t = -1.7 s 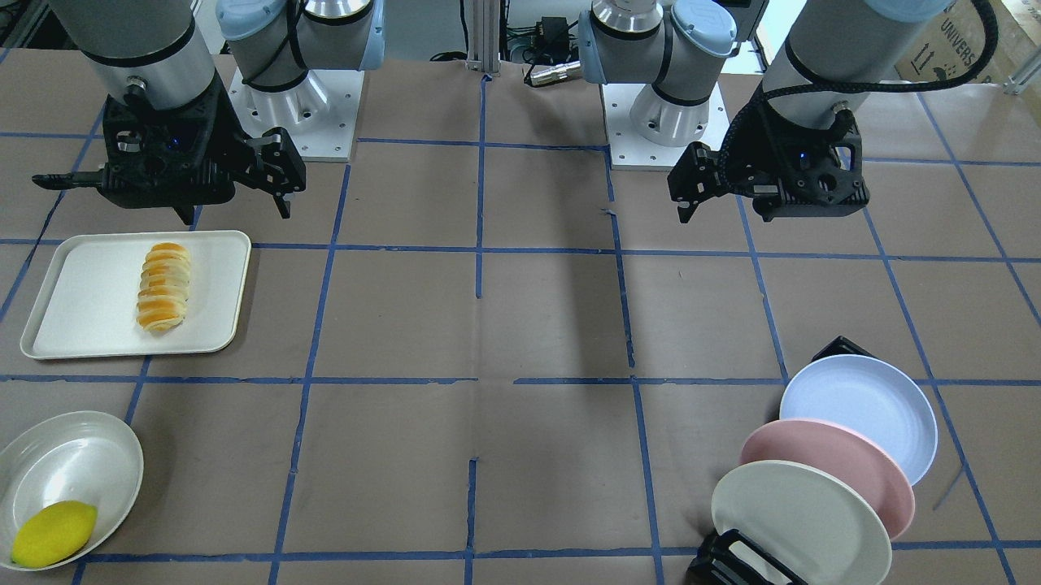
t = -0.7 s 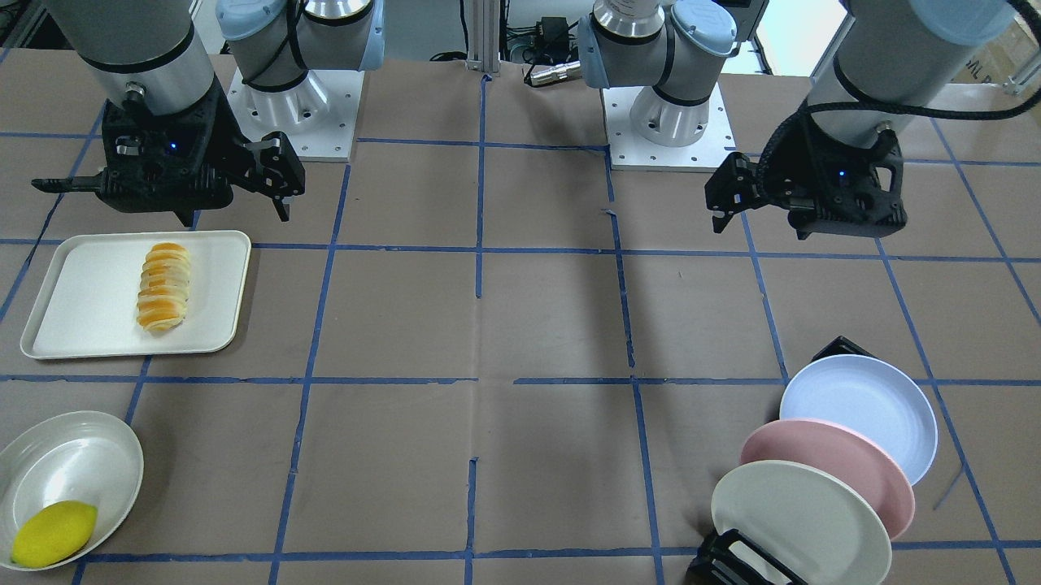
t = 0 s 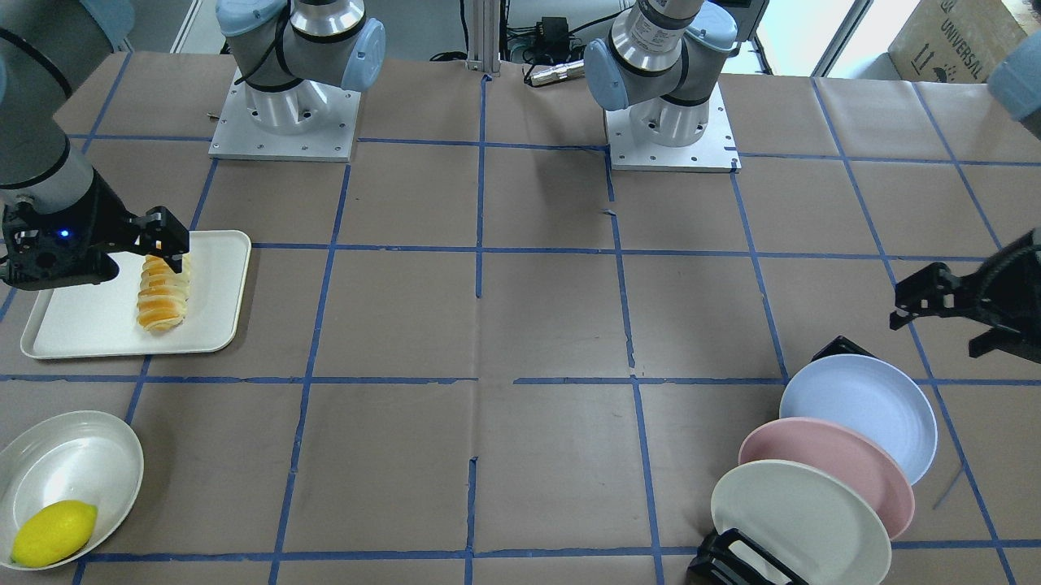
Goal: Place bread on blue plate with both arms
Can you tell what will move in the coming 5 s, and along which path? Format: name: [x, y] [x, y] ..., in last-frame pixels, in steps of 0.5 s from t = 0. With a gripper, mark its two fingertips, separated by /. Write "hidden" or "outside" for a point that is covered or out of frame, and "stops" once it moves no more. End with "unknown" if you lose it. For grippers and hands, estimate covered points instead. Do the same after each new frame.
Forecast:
striped bread roll: [163, 286] [163, 286] [163, 286] [163, 285] [163, 283] [154, 270] [154, 237] [198, 228] [246, 221] [269, 222] [312, 259]
light blue plate: [859, 421] [859, 421] [859, 421] [861, 419] [864, 417] [871, 397] [861, 355] [720, 344] [566, 337] [483, 364] [481, 381]
robot's left gripper: [963, 349]/[890, 324] [1007, 439]/[944, 408] [957, 461]/[906, 432] [932, 457]/[896, 438] [918, 446]/[916, 445] [945, 428]/[943, 427] [923, 374]/[920, 373] [773, 317]/[770, 316] [621, 341]/[618, 340] [544, 381]/[541, 380] [545, 401]/[528, 396]
robot's right gripper: [181, 268]/[105, 278] [175, 280]/[112, 283] [190, 287]/[132, 290] [191, 298]/[137, 301] [192, 298]/[156, 301] [163, 288]/[147, 289] [167, 241]/[156, 242] [212, 206]/[199, 206] [256, 220]/[243, 220] [280, 227]/[268, 227] [304, 249]/[293, 249]

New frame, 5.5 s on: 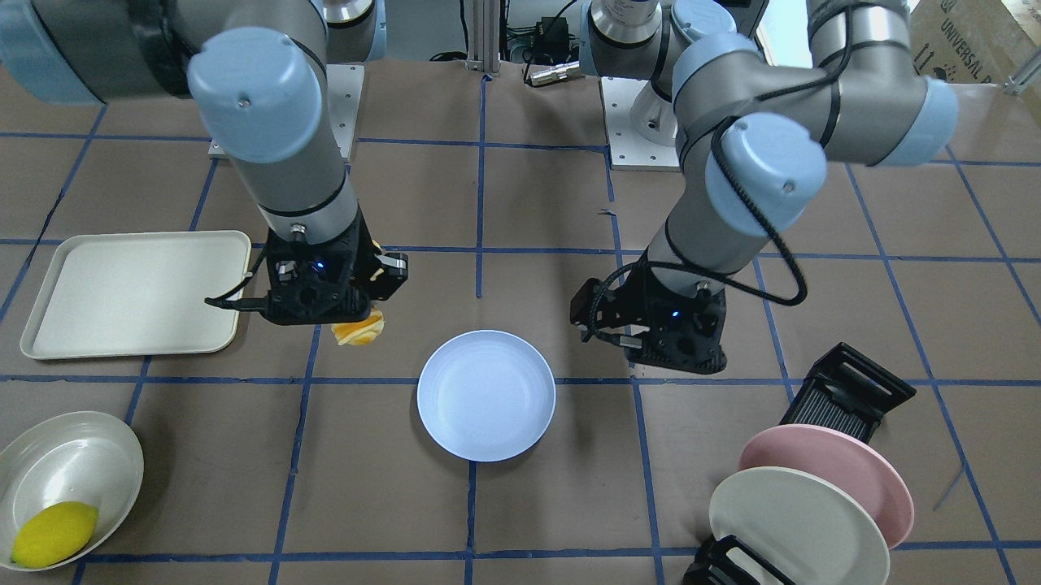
striped bread roll: [363, 304] [417, 349] [456, 381] [466, 388] [476, 395] stops
robot's left gripper: [653, 350]/[585, 338] [714, 261]/[637, 253] [761, 244]/[681, 237] [752, 244]/[674, 235] [746, 245]/[668, 238] [756, 240]/[677, 235] stops
robot's right gripper: [367, 309]/[356, 310] [435, 373]/[426, 373] [474, 398]/[465, 398] [485, 408]/[476, 409] [519, 401]/[469, 401] [535, 409]/[471, 409] [506, 436]/[431, 433] [366, 415]/[284, 395] [300, 356]/[212, 342] [280, 295]/[191, 296] [288, 237]/[202, 236]

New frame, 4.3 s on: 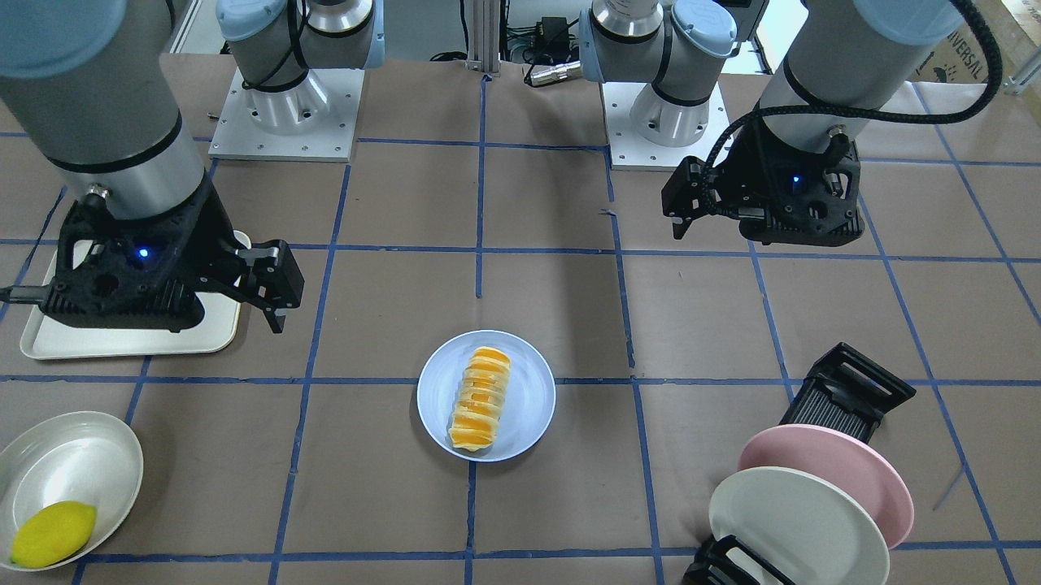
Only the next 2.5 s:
robot's right gripper: [278, 327]/[188, 325] [285, 254]/[199, 254] [298, 228]/[212, 228] [302, 226]/[216, 226] [281, 233]/[196, 231] [266, 235]/[180, 231]

